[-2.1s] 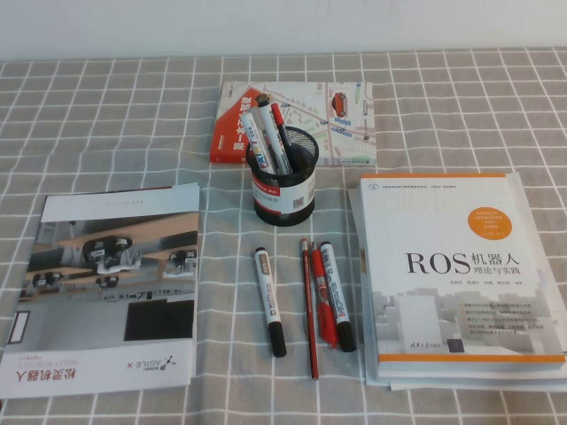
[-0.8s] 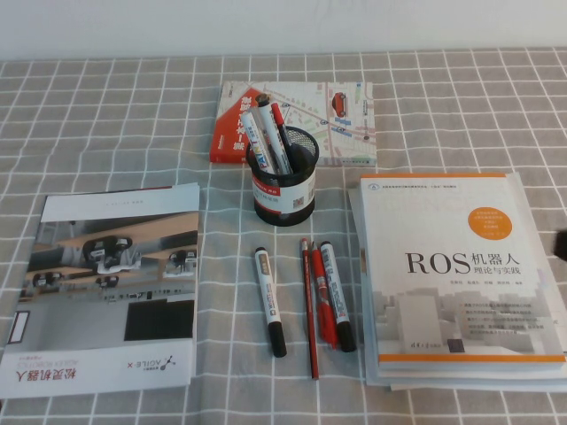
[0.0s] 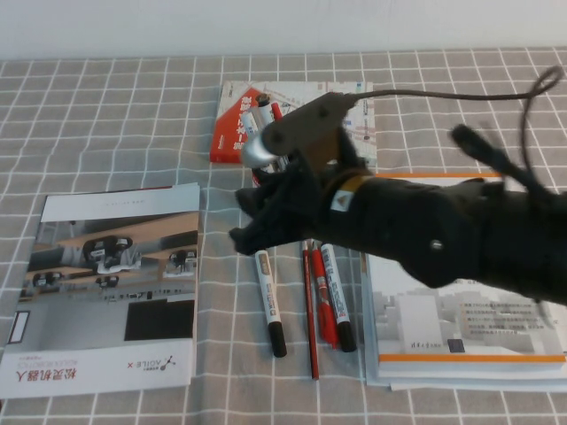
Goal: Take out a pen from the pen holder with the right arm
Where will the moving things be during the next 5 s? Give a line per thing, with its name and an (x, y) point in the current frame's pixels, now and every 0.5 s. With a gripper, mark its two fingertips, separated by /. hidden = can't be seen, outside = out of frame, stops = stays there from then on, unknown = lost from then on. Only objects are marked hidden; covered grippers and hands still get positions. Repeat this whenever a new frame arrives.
black robot gripper: (234, 239)/(239, 197) (204, 204)/(217, 165) (224, 195)/(246, 158) (218, 192)/(249, 158) (223, 178)/(258, 149) (231, 168)/(267, 144) (234, 165)/(271, 142) (230, 157)/(268, 135) (239, 159)/(275, 137) (245, 156)/(269, 140) (251, 149)/(263, 142)

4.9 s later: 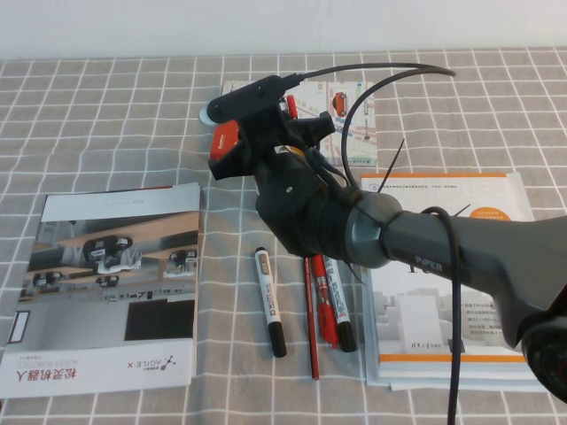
black robot gripper: (252, 151)/(264, 144) (247, 142)/(259, 135) (257, 166)/(289, 144) (243, 159)/(277, 137) (237, 157)/(272, 135) (244, 160)/(276, 140) (248, 158)/(273, 143) (253, 156)/(270, 145) (256, 153)/(267, 146) (254, 146)/(266, 139) (235, 75)/(247, 66)

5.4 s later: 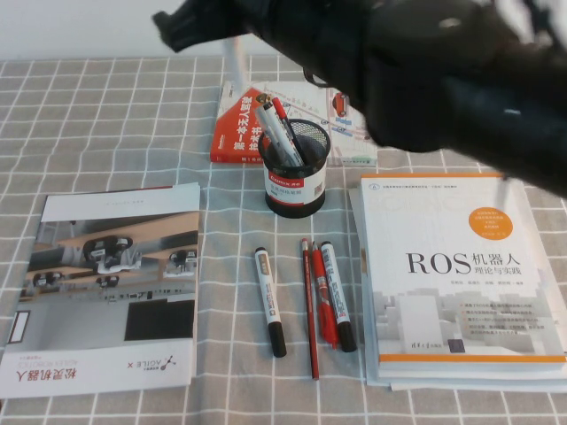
white paint marker: (232, 37) (253, 228) (306, 282) (299, 278) (293, 288) (281, 298) stops
black robot gripper: (220, 18)/(232, 7) (234, 197)/(246, 186) (289, 245)/(303, 241) (284, 245)/(298, 242) (279, 252)/(293, 249) (269, 256)/(303, 251) (289, 230)/(319, 232) (445, 283)/(431, 234) (492, 351)/(482, 295) outside outside

